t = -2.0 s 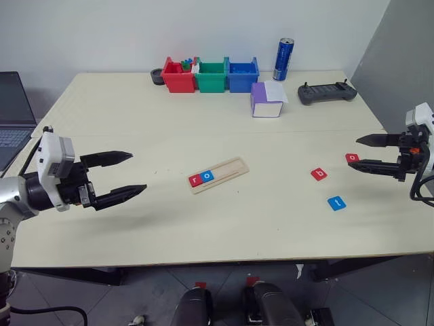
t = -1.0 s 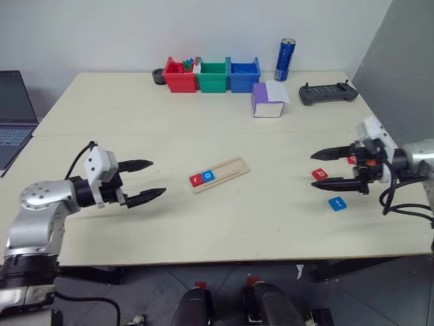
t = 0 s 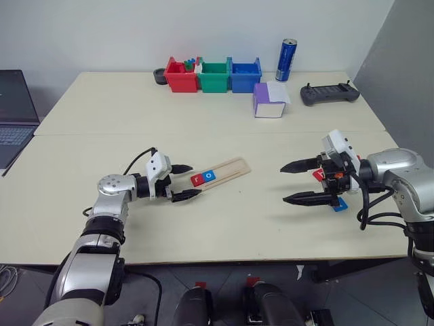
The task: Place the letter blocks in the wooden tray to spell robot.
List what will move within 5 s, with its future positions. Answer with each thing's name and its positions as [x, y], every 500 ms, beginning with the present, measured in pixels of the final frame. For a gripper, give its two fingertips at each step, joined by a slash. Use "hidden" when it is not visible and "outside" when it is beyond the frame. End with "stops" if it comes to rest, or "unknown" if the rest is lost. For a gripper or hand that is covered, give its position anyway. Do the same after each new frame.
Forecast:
wooden tray: [219, 175] [222, 175] [221, 175] [237, 191] [257, 209] [267, 211] stops
red letter r block: [196, 180] [199, 179] [199, 180] [211, 192] [229, 206] [239, 209] stops
blue letter o block: [207, 176] [211, 175] [210, 177] [223, 190] [243, 206] [252, 208] stops
left gripper: [193, 168]/[202, 190] [202, 170]/[211, 192] [199, 173]/[207, 191] [213, 183]/[217, 205] [233, 197]/[235, 221] [243, 198]/[245, 223] [245, 198]/[247, 223] [239, 192]/[239, 220] [206, 190]/[212, 220] [196, 187]/[201, 217] [195, 182]/[200, 213]
right gripper: [280, 170]/[283, 199] [277, 169]/[280, 199] [277, 168]/[279, 198] [294, 166]/[294, 194] [315, 178]/[313, 205] [321, 199]/[315, 224] [321, 197]/[315, 221] [322, 196]/[316, 221] [340, 184]/[327, 202] [348, 177]/[333, 192] [351, 175]/[334, 187]

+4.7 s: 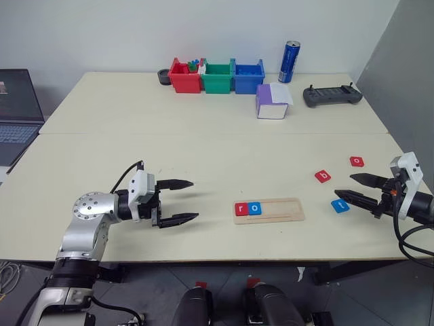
red letter b block: [323, 176] [323, 176] [323, 176] [323, 176] [323, 176] [323, 177] [341, 187] [376, 204] [364, 206] stops
left gripper: [194, 183]/[199, 214] [196, 182]/[201, 212] [199, 180]/[203, 211] [197, 183]/[202, 213] [196, 185]/[201, 215] [194, 185]/[199, 215] [194, 181]/[199, 211] [197, 177]/[200, 207] [197, 185]/[199, 215] [199, 193]/[199, 225] [196, 197]/[196, 229]
right gripper: [349, 176]/[334, 191] [353, 174]/[334, 185] [357, 173]/[333, 179] [346, 168]/[323, 175] [337, 169]/[315, 176] [328, 172]/[310, 178] [346, 184]/[332, 187] [380, 201]/[365, 202] [377, 193]/[354, 197] [375, 186]/[366, 207] [364, 196]/[367, 223]

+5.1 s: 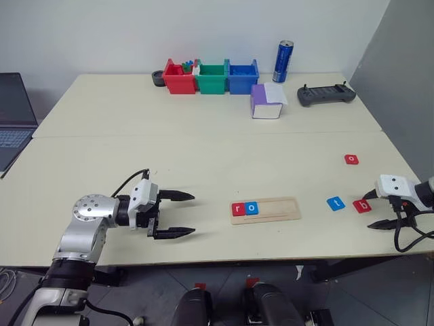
red letter b block: [362, 205] [357, 207] [350, 192] [319, 186] [285, 198] [266, 204] [266, 205] [267, 204] [266, 207] stops
left gripper: [195, 198]/[195, 230] [191, 199]/[193, 230] [192, 196]/[194, 228] [196, 195]/[197, 227] [200, 195]/[201, 228] stops
right gripper: [362, 198]/[367, 226] [357, 200]/[361, 220] [351, 185]/[353, 200] [320, 179]/[322, 193] [286, 190]/[288, 205] [266, 197]/[269, 211] stops

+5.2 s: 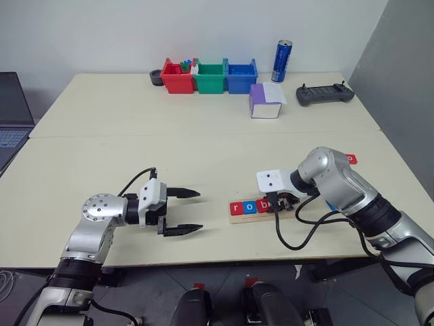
right gripper: [264, 198]/[267, 212] [263, 198]/[267, 212] [263, 188]/[268, 217] [265, 183]/[264, 204] [266, 190]/[264, 194] [264, 192]/[263, 196] [266, 195]/[265, 199] [275, 198]/[274, 202] [269, 202]/[267, 206] [274, 199]/[273, 202] [332, 161]/[319, 178]

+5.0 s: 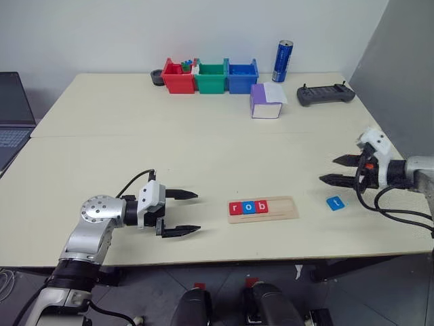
red letter o block: hidden hidden [350, 159] [350, 159] [350, 159] [348, 158] [351, 158] [357, 186] [359, 199] stops
right gripper: [332, 161]/[319, 178] [346, 150]/[337, 159] [353, 146]/[345, 150] [353, 150]/[342, 153] [352, 154]/[337, 158] [351, 155]/[339, 160] [354, 156]/[344, 160] [361, 184]/[351, 189] [362, 196]/[356, 205] [360, 193]/[364, 210] [358, 191]/[371, 216]

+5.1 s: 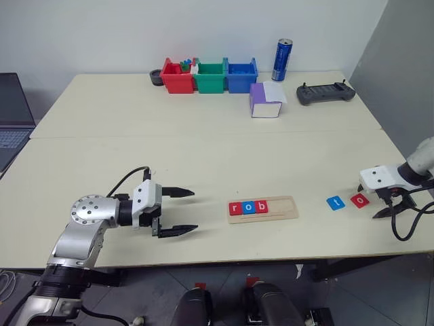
red letter o block: [359, 200] [358, 197] [346, 187] [295, 183] [276, 197] [274, 202] [274, 204] stops
left gripper: [195, 194]/[198, 226] [193, 191]/[197, 223] [193, 189]/[197, 221] [198, 191]/[201, 223] [202, 191]/[205, 223] stops
right gripper: [357, 190]/[372, 217] [354, 189]/[366, 210] [343, 180]/[350, 194] [293, 175]/[297, 191] [274, 190]/[277, 205] [271, 195]/[275, 209] [271, 195]/[276, 213] [270, 194]/[277, 218] [285, 189]/[289, 214] [321, 186]/[315, 206] [358, 182]/[342, 198]

